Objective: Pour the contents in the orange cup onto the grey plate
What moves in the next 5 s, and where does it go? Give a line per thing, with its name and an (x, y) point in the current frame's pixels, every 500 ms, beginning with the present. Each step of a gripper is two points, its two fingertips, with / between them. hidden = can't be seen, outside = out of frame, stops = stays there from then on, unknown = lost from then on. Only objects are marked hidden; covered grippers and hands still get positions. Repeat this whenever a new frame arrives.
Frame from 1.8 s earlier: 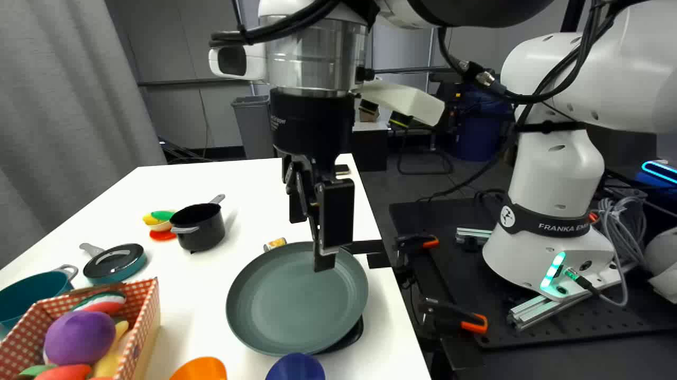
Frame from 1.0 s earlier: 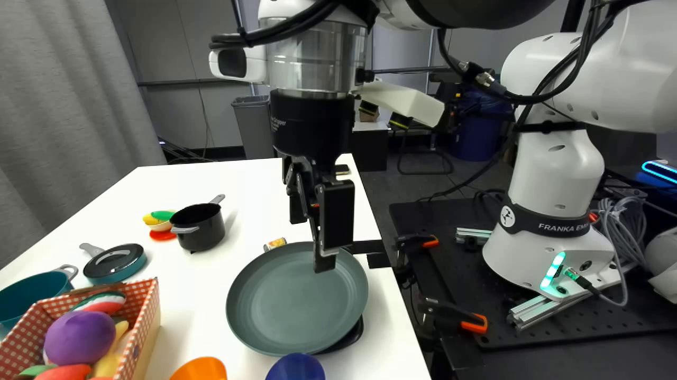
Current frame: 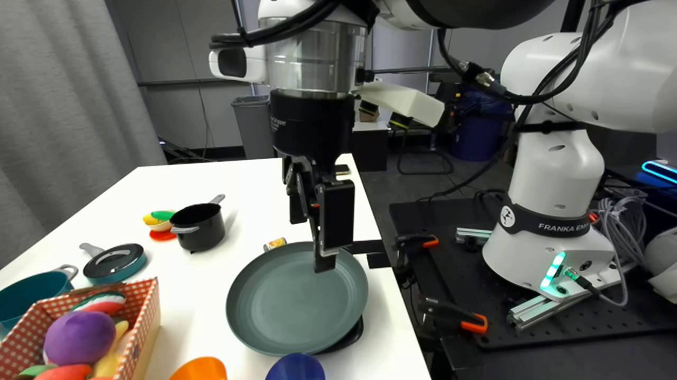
gripper: (298, 222)/(322, 265) (298, 222)/(322, 265) (298, 222)/(322, 265) (295, 225)/(320, 267) (271, 238)/(299, 281) (242, 258)/(272, 301) (234, 287)/(270, 329) (234, 294)/(272, 335) (235, 299)/(275, 338) (217, 320)/(257, 363) (196, 346)/outside

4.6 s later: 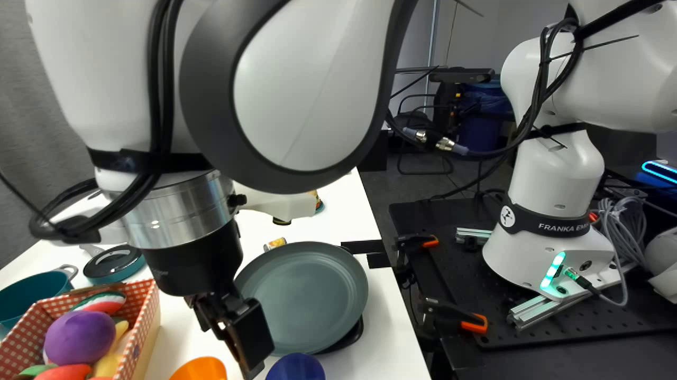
orange cup: (199, 374) (199, 374) (199, 374) (199, 374) hidden hidden hidden (204, 373) (188, 372) (186, 367) (196, 341)
gripper: (212, 325)/(253, 369) (194, 350)/outside (194, 369)/outside outside outside outside outside outside outside outside (214, 353)/(216, 355)

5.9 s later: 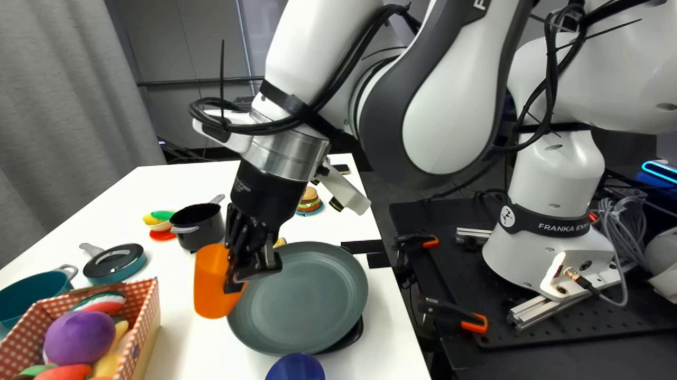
orange cup: (220, 281) (208, 238) (205, 228) (212, 204) (224, 175) (212, 135) (198, 102) (219, 112) (236, 103) (252, 93) (255, 74)
gripper: (230, 288)/(231, 291) (212, 240)/(213, 242) (213, 242)/(213, 244) (218, 226)/(218, 229) (230, 192)/(230, 194) (213, 139)/(212, 141) (190, 125)/(189, 127) (219, 141)/(218, 144) (246, 138)/(244, 140) (245, 117)/(244, 119) (246, 97)/(244, 100)

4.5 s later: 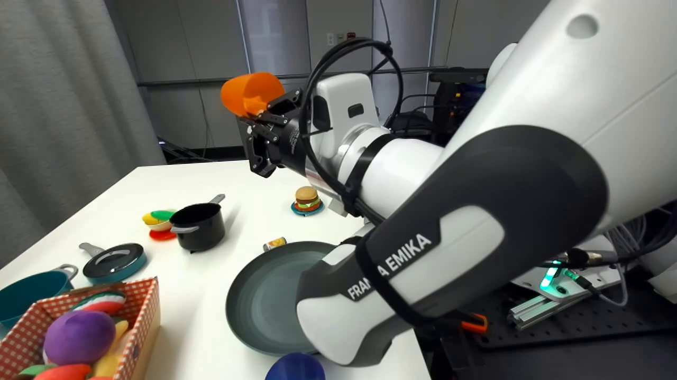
orange cup: (252, 94) (255, 75) (252, 62) (252, 59) (253, 58) (254, 58) (254, 62) (259, 68) (267, 75) (271, 90) hidden
yellow toy fry: hidden hidden (278, 300) (266, 314) (259, 323) stops
gripper: (245, 119)/(244, 121) (246, 98)/(244, 100) (243, 88)/(242, 90) (243, 84)/(241, 86) (245, 84)/(244, 86) (245, 84)/(244, 86) (245, 88)/(244, 90) (250, 94)/(249, 96) (257, 96)/(256, 98) (263, 106)/(262, 108) (253, 134)/(252, 136)

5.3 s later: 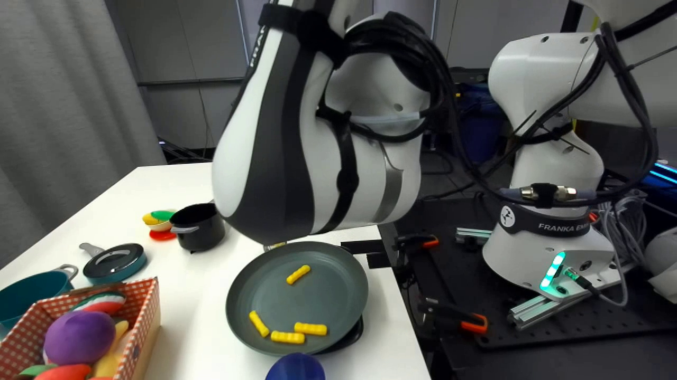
orange cup: hidden (243, 177) (237, 198) (228, 225) (220, 251) (222, 254) (206, 248) (187, 244) (163, 243) (173, 242) (183, 242)
gripper: (250, 146)/(248, 147) (237, 176)/(235, 177) (220, 235)/(218, 236) (219, 265)/(218, 267) (212, 258)/(211, 260) (215, 259)/(214, 261) (207, 256)/(207, 258) (173, 243)/(172, 245) (162, 242)/(161, 243) (174, 235)/(174, 236) (188, 241)/(188, 242)

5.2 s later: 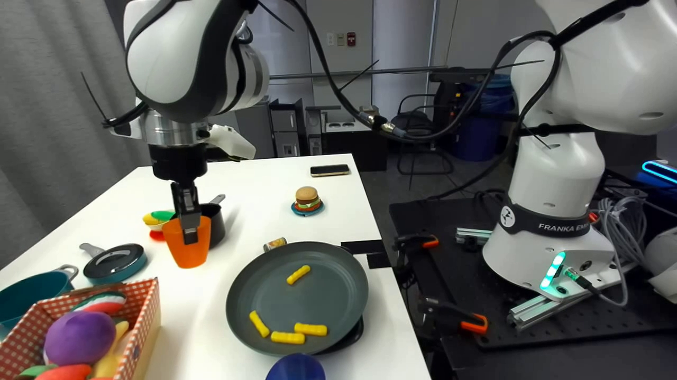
orange cup: (187, 242) (196, 238) (204, 242) (211, 245) (215, 247) (217, 248) stops
gripper: (192, 240)/(192, 241) (201, 236)/(202, 237) (211, 242)/(212, 243) (218, 246)/(218, 247) (222, 247)/(223, 248) (223, 247)/(224, 248) (225, 249)/(225, 249) (224, 246)/(229, 253) (218, 238)/(230, 258) (211, 239)/(221, 265) (224, 249)/(229, 282)

